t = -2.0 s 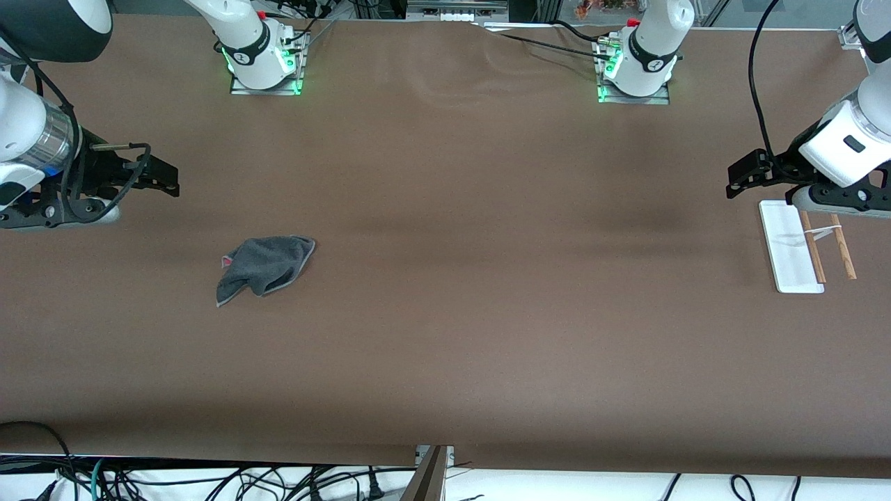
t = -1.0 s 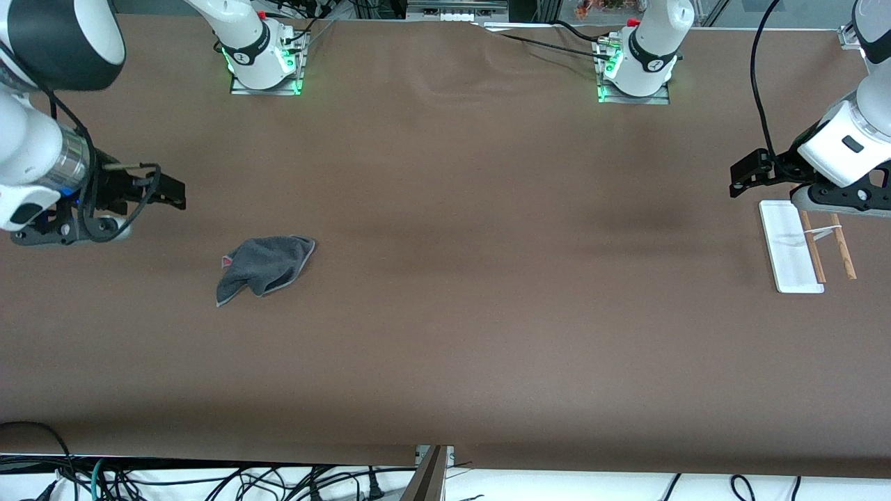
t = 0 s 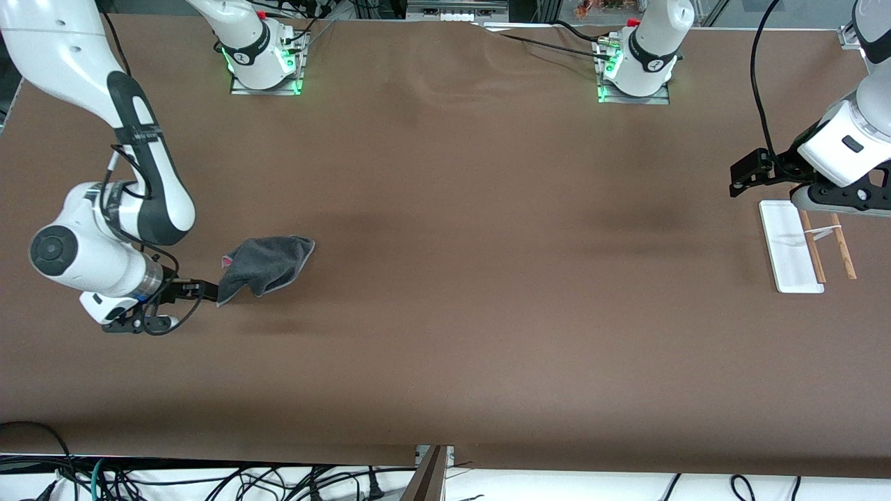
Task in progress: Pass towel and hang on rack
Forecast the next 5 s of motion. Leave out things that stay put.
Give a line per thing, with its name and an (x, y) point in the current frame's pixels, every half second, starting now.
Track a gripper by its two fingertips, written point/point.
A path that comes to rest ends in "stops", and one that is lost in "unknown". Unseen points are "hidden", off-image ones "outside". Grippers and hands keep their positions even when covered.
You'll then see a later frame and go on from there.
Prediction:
dark gray towel: (266, 266) (266, 266) (267, 266) (269, 266) (273, 268) (276, 269) (299, 269) (362, 248) (438, 221) (491, 212) (524, 214)
robot's left gripper: (733, 191)/(788, 196) (733, 191)/(788, 196) (733, 191)/(788, 196) (733, 191)/(788, 196) (733, 191)/(788, 196) (733, 191)/(788, 196) (733, 191)/(788, 196) (734, 192)/(789, 196) (736, 193)/(789, 198) (713, 187)/(757, 198) (689, 197)/(717, 221)
robot's right gripper: (173, 299)/(212, 297) (193, 304)/(229, 303) (205, 297)/(236, 296) (218, 298)/(229, 297) (228, 297)/(230, 297) (235, 292)/(236, 292) (267, 270)/(268, 271) (347, 233)/(348, 234) (432, 199)/(432, 201) (486, 192)/(487, 193) (526, 188)/(527, 190)

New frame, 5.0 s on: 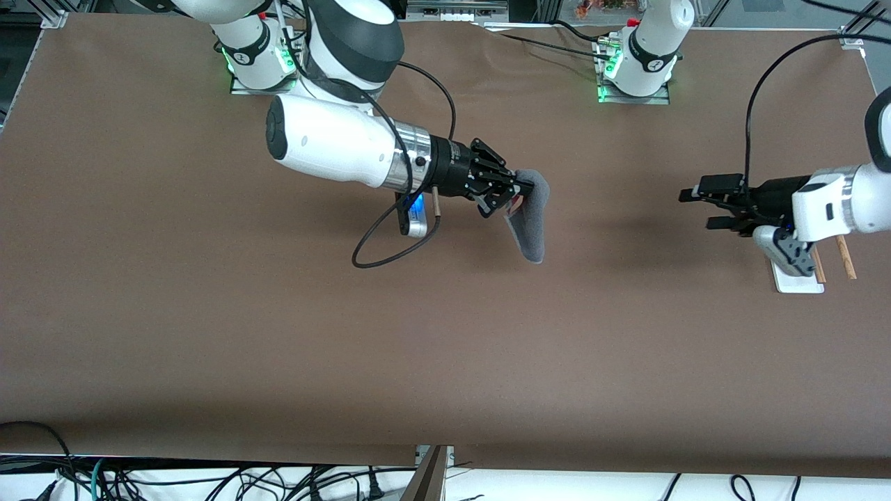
dark gray towel: (528, 214) (536, 213) (539, 214) (540, 215) (540, 216) (541, 214) (543, 210) (542, 212) (544, 217) (561, 229) (593, 243)
robot's left gripper: (683, 196)/(708, 221) (639, 207)/(639, 242) (604, 200)/(594, 238) (585, 196)/(572, 235) (580, 204)/(568, 242) (563, 210)/(550, 247) (542, 201)/(527, 236) (535, 216)/(532, 224) (536, 221)/(535, 222) (546, 223)/(546, 224) (599, 224)/(599, 225)
robot's right gripper: (528, 188)/(529, 189) (548, 188)/(548, 189) (548, 188)/(549, 189) (548, 188)/(549, 190) (548, 189)/(548, 190) (550, 187)/(550, 188) (552, 185)/(552, 187) (552, 185)/(552, 187) (551, 187)/(551, 189) (520, 190)/(527, 224) (454, 199)/(466, 247)

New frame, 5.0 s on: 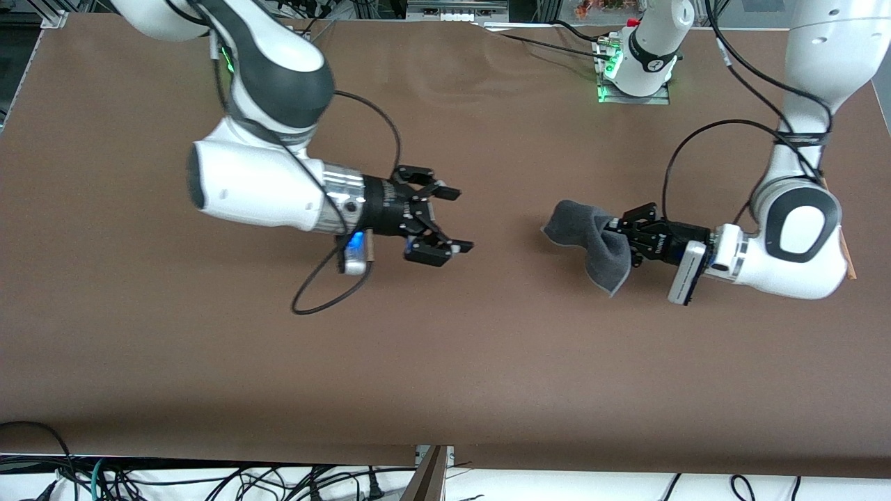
dark gray towel: (590, 242) (645, 267) (710, 266) (778, 250) (816, 238) (820, 233) (822, 230) (820, 226) (812, 225) stops
robot's left gripper: (596, 224)/(596, 225) (665, 237)/(666, 238) (741, 236)/(742, 237) (817, 222)/(817, 223) (844, 204)/(844, 205) (864, 202)/(865, 202) (856, 215)/(857, 216) (848, 216)/(850, 219) (854, 209)/(870, 230) outside (866, 196)/outside
robot's right gripper: (458, 198)/(470, 246) (369, 207)/(390, 246) (264, 199)/(300, 219) (171, 177)/(218, 183) (145, 172)/(194, 176) (137, 165)/(189, 168) (134, 170)/(187, 172) (125, 171)/(180, 173) stops

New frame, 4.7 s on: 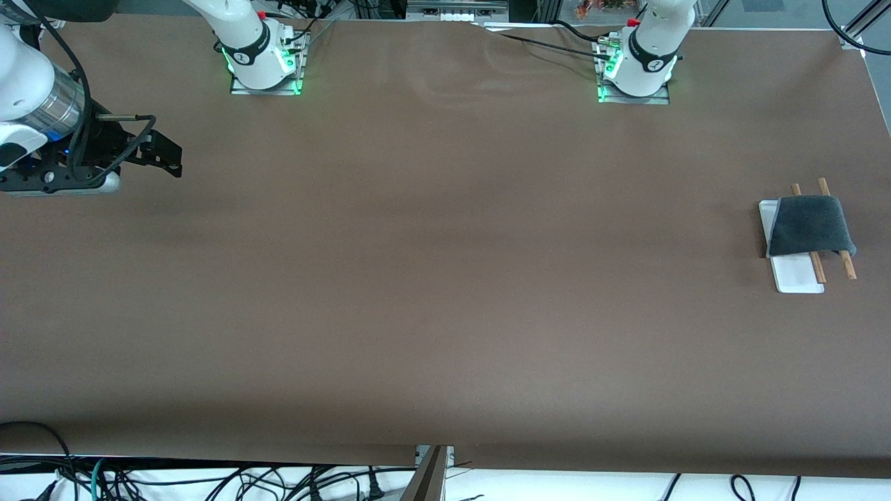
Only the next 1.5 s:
robot's left gripper: outside (836, 199)/(873, 226) (764, 202)/(812, 216) (725, 199)/(776, 198)

